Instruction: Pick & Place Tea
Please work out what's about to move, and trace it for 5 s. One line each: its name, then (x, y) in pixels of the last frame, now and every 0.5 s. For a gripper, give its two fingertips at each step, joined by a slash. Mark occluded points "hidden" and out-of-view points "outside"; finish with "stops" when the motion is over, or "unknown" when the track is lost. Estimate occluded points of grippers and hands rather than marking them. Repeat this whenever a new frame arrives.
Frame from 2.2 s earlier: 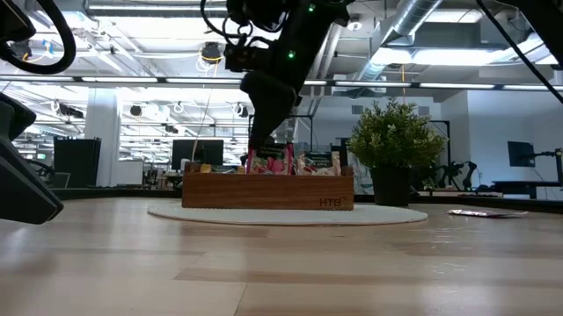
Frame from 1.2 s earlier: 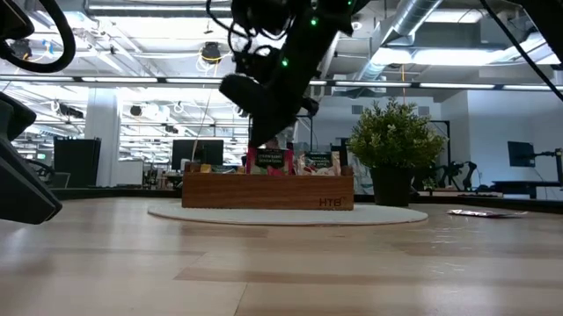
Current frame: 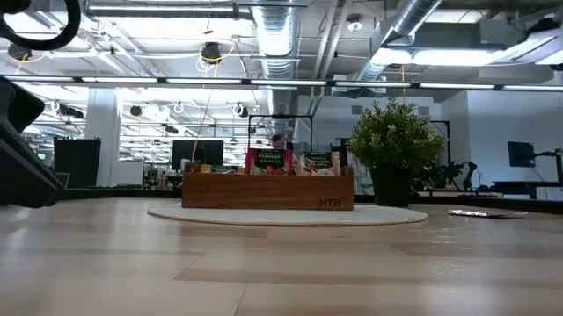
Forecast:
tan vanilla cinnamon tea bag: hidden hidden (479, 233) (478, 233) (463, 221) (430, 194) (387, 190) (344, 185) (346, 158) (365, 79) (370, 49)
robot's left gripper: (55, 195)/(45, 196) (87, 180)/(79, 179) (115, 155)/(109, 152) (245, 179)/(247, 177) (271, 178)/(274, 177) (277, 159)/(279, 163) (295, 112)/(294, 100) (294, 138)/(294, 138) (312, 169)/(312, 169) (344, 77)/(344, 77) (334, 17)/(334, 17)
robot's right gripper: outside outside (444, 160)/(444, 161) outside/(469, 199) (423, 241)/(403, 205) (384, 138)/(383, 138) (309, 44)/(309, 44) (304, 27)/(304, 30) (360, 141)/(345, 92) (320, 100)/(329, 28) (320, 85)/(326, 23)

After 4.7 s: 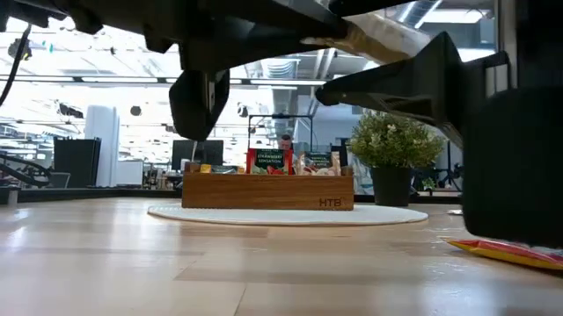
tan vanilla cinnamon tea bag: (369, 39) (371, 56) (372, 74) (344, 42) (310, 8) (311, 34) (331, 81) (351, 127) (352, 153) (325, 148) (321, 163)
robot's left gripper: (343, 35)/(343, 35) (327, 18)/(327, 18) (252, 0)/outside outside outside (232, 108)/(232, 108) (237, 162)/(237, 162) (229, 141)/(227, 140) (151, 87)/(145, 85) stops
robot's right gripper: (324, 89)/(334, 15) (319, 66)/(324, 33) (327, 91)/(327, 90) (301, 12)/(301, 12) outside (305, 16)/(308, 27) (278, 98)/(285, 102) (294, 113)/(294, 113) (331, 105)/(331, 105) (316, 119)/(316, 119) (317, 149)/(317, 149)

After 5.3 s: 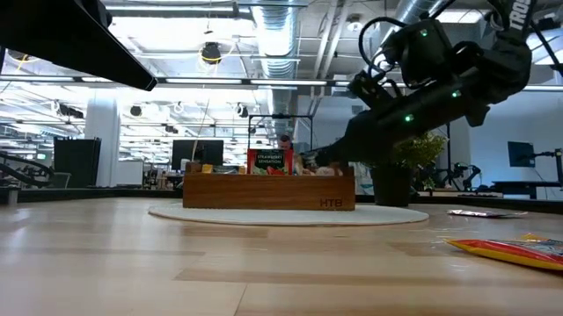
orange mango tea bag: (521, 252) (521, 252) (521, 252) (521, 252) (521, 252) (522, 252) (521, 250) (484, 235) (431, 145) (362, 146) (293, 147)
robot's left gripper: (155, 83)/(150, 81) (155, 83)/(150, 81) (156, 82)/(150, 80) (174, 19)/outside (337, 154)/(338, 153) (468, 272)/(468, 272) (465, 273)/(465, 273) (344, 265)/(344, 266) (383, 97)/(413, 77) (431, 89)/(452, 76) (360, 128)/(360, 128)
robot's right gripper: (317, 160)/(317, 160) (325, 136)/(329, 131) (353, 65)/(353, 68) outside outside (545, 237)/outside (530, 241)/(533, 250) (502, 225)/(502, 225) (461, 102)/(461, 102) (465, 95)/(465, 95) (474, 98)/(474, 98)

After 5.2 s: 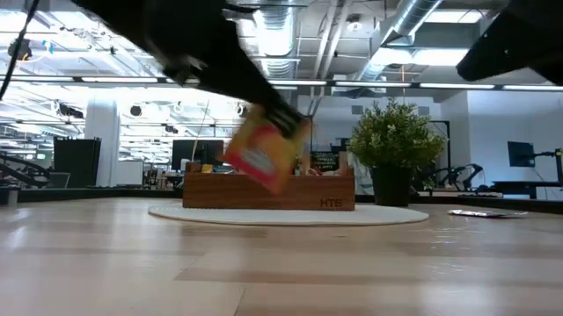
orange mango tea bag: (266, 147) (214, 132) (221, 144) (222, 159) (216, 171) (216, 170) (216, 170) (216, 170) (216, 171) (216, 174) (215, 178)
robot's left gripper: (283, 104)/(283, 104) (212, 101)/(212, 101) (225, 131)/(225, 131) (226, 131)/(226, 131) (221, 148)/(221, 149) (231, 136)/(232, 139) (242, 132)/(242, 133) (231, 141)/(231, 145) (230, 150)/(230, 150) (227, 147)/(227, 147) (214, 154)/(214, 154)
robot's right gripper: (463, 77)/(463, 77) (412, 95)/(412, 95) (379, 89)/(379, 89) (382, 89)/(382, 89) (382, 89)/(382, 89) (382, 89)/(382, 89) (388, 92)/(388, 92) (392, 88)/(392, 88) (400, 83)/(400, 83) (408, 84)/(408, 84) (409, 86)/(409, 86)

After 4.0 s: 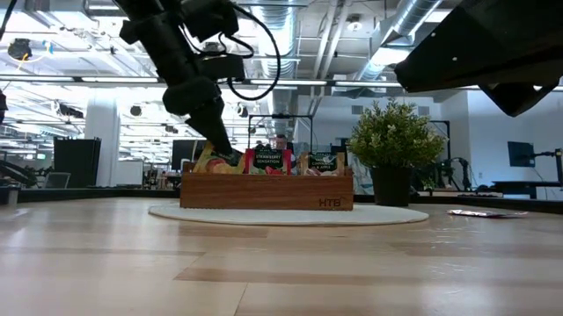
red strawberry tea bag: (486, 213) (486, 213) (486, 213) (486, 213) (486, 213) (486, 213) (487, 214) (486, 233) (476, 237) (476, 234) (475, 232)
robot's left gripper: (230, 150)/(230, 150) (227, 147)/(227, 147) (214, 154)/(214, 154) (220, 145)/(219, 149) (227, 79)/(228, 80) (168, 105)/(164, 103) (169, 115)/(167, 114) (177, 62)/(174, 59) (400, 136)/(400, 136) (437, 250)/(437, 250) (438, 256)/(438, 256)
robot's right gripper: (400, 83)/(400, 83) (408, 84)/(408, 84) (409, 86)/(409, 86) (403, 88)/(403, 88) (440, 126)/(440, 126) (494, 182)/(494, 182) (467, 207)/(467, 207) (472, 136)/(472, 136) (545, 173)/(545, 177) (479, 218)/(495, 236) (505, 232)/(508, 244)

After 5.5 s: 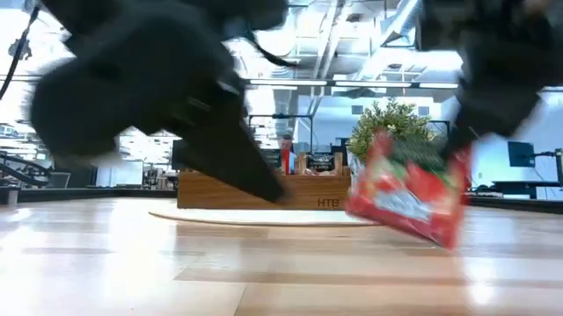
red strawberry tea bag: (410, 188) (322, 155) (269, 139) (269, 145) (268, 152) (268, 159) (267, 167) (267, 170) (267, 171) (265, 176) (266, 176)
robot's left gripper: (293, 203)/(293, 203) (109, 136)/(109, 136) (99, 146)/(99, 146) stops
robot's right gripper: (448, 160)/(448, 160) (298, 83)/(298, 83) (286, 141)/(286, 141) (277, 119)/(277, 119) (285, 139)/(285, 139) (283, 143)/(283, 143) (278, 152)/(279, 148) (256, 144)/(260, 139) (252, 145)/(252, 145) (255, 140)/(255, 140) (248, 144)/(248, 144)

